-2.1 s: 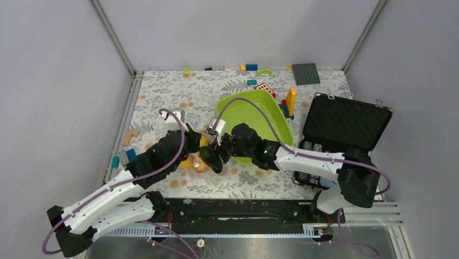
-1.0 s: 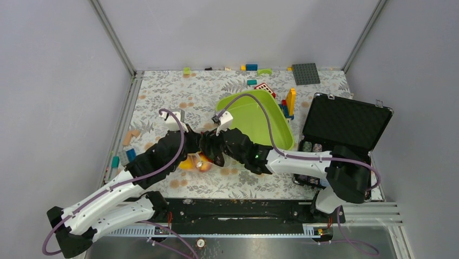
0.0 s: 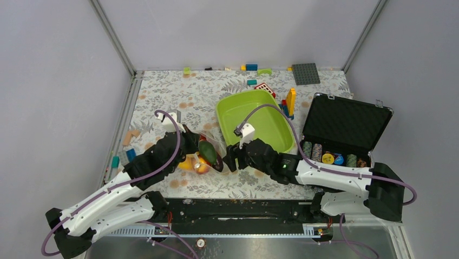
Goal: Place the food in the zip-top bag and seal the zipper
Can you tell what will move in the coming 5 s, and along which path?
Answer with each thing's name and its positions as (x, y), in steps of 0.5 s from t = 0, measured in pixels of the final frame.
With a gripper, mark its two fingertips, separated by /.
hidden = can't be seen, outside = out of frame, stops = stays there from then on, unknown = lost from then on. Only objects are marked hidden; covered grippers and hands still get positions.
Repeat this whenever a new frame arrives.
clear polka-dot zip-top bag: (202, 154) (201, 152) (212, 170) (207, 157) (214, 149) (217, 148) (218, 148) (220, 147) (221, 147) (222, 148) (219, 151)
dark green toy vegetable: (207, 151) (204, 150) (200, 157) (197, 158) (202, 141) (207, 140) (209, 140) (211, 140) (212, 140) (214, 141) (216, 139)
purple toy eggplant: (216, 160) (214, 153) (213, 159) (210, 151) (215, 139) (222, 136) (223, 137) (226, 137) (228, 137) (229, 137) hidden
red-yellow toy peach: (202, 167) (201, 167) (200, 177) (206, 173) (209, 155) (214, 152) (215, 152) (217, 153) stops
yellow-orange toy fruit: (186, 164) (185, 165) (214, 183) (207, 178) (211, 169) (214, 168) (214, 168) (214, 169) (212, 169) stops
robot's left gripper: (198, 134)/(199, 134) (197, 136)/(197, 136) (203, 140)/(203, 140) (183, 144)/(202, 143) (193, 153)/(209, 156) (194, 151)/(209, 155) (197, 149)/(211, 155) (202, 146)/(213, 152) (209, 148)/(210, 149) (209, 151)/(210, 151) (208, 147)/(209, 147)
robot's right gripper: (223, 159)/(235, 151) (221, 158)/(221, 158) (211, 151)/(211, 151) (217, 144)/(217, 144) (229, 132)/(229, 132) (234, 131)/(234, 131) (235, 132)/(235, 132) (238, 133)/(238, 133) (239, 134)/(239, 134) (237, 138)/(242, 130) (217, 152)/(215, 138)

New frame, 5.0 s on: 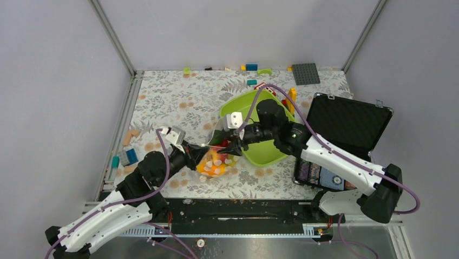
clear polka-dot zip-top bag: (219, 151) (218, 155) (218, 156) (218, 156) (218, 158) (217, 159) (216, 160) (216, 160) (216, 157) (211, 155) (205, 154)
dark green toy vegetable: (216, 139) hidden hidden hidden hidden hidden hidden hidden (225, 150) (220, 147) (212, 146)
red-yellow toy peach: (219, 156) (220, 156) (220, 154) (220, 155) (222, 157) (221, 158) (218, 159) (215, 157) (212, 154) (205, 154) (195, 153)
yellow-orange toy fruit: (209, 168) (209, 168) (210, 168) (210, 169) (209, 170) (208, 171) (205, 172) (204, 171) (204, 166) (199, 164) (190, 163)
robot's left gripper: (208, 147)/(209, 147) (210, 145)/(210, 145) (211, 146)/(211, 146) (212, 147)/(212, 148) (212, 150)/(212, 150) (211, 150)/(211, 151) (206, 152)/(206, 152) (202, 149)/(202, 149) (193, 146)/(193, 146) (182, 146)/(182, 146) (172, 147)/(173, 146)
robot's right gripper: (217, 152)/(216, 138) (206, 151)/(205, 141) (204, 147)/(203, 139) (205, 148)/(203, 139) (207, 150)/(205, 141) (204, 152)/(204, 149) (204, 149)/(204, 147) (210, 147)/(210, 144) (223, 142)/(223, 140) (232, 139)/(232, 137) (241, 137)/(242, 135)

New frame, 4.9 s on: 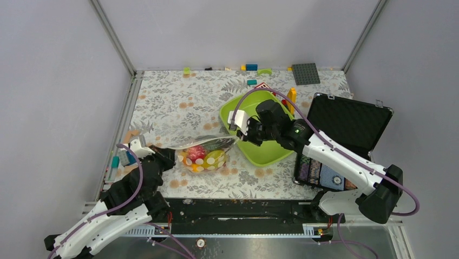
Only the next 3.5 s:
clear polka-dot zip-top bag: (205, 154) (201, 152) (200, 150) (195, 143) (184, 127) (186, 116) stops
dark green toy vegetable: (212, 146) (207, 143) (205, 141) (197, 132) (184, 117) hidden hidden hidden
purple toy eggplant: (224, 144) (219, 141) (217, 140) (210, 132) (199, 114) (202, 106) stops
red-yellow toy peach: (196, 153) (191, 151) (189, 149) (183, 139) (175, 126) (185, 113) stops
yellow-orange toy fruit: (190, 163) (187, 163) (186, 162) (180, 152) (169, 135) (175, 112) stops
robot's left gripper: (172, 147)/(173, 146) (170, 146)/(170, 146) (167, 144)/(167, 143) (162, 127)/(162, 127) (151, 111)/(151, 111) (142, 116)/(161, 104) (157, 140)/(175, 128) (161, 141)/(177, 129)
robot's right gripper: (241, 137)/(241, 135) (242, 136)/(244, 131) (255, 129)/(274, 115) (271, 129)/(294, 123) (277, 128)/(300, 124) (276, 128)/(299, 126) (272, 134)/(294, 133) (269, 138)/(290, 137)

